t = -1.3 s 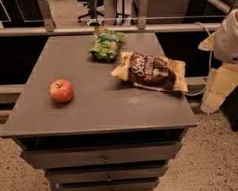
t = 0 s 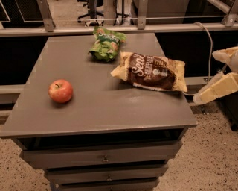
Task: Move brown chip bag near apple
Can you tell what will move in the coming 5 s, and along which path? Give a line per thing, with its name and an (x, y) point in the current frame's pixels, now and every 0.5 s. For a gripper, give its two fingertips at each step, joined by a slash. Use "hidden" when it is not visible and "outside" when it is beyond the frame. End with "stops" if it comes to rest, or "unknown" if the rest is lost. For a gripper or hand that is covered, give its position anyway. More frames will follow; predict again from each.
brown chip bag: (151, 72) (151, 72) (151, 72) (151, 72) (151, 72) (151, 72) (148, 71) (145, 70) (138, 76) (126, 87) (116, 95)
robot gripper: (196, 100)/(214, 54) (190, 90)/(217, 49) (181, 89)/(211, 52) (171, 93)/(202, 59) (161, 95)/(193, 64) (157, 92)/(181, 68) (157, 87)/(173, 72) (160, 82)/(169, 74) (157, 80)/(163, 73) (149, 80)/(154, 73) (141, 83)/(145, 76)

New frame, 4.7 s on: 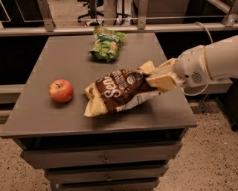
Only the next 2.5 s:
brown chip bag: (123, 90) (113, 96) (104, 99) (103, 99) (104, 101) (108, 104)
red apple: (61, 91) (60, 91) (55, 90) stops
robot gripper: (147, 80)/(151, 73) (138, 84)/(142, 76) (128, 85)/(132, 78) (126, 85)/(130, 78) (135, 88)/(146, 68) (148, 92)/(169, 54)

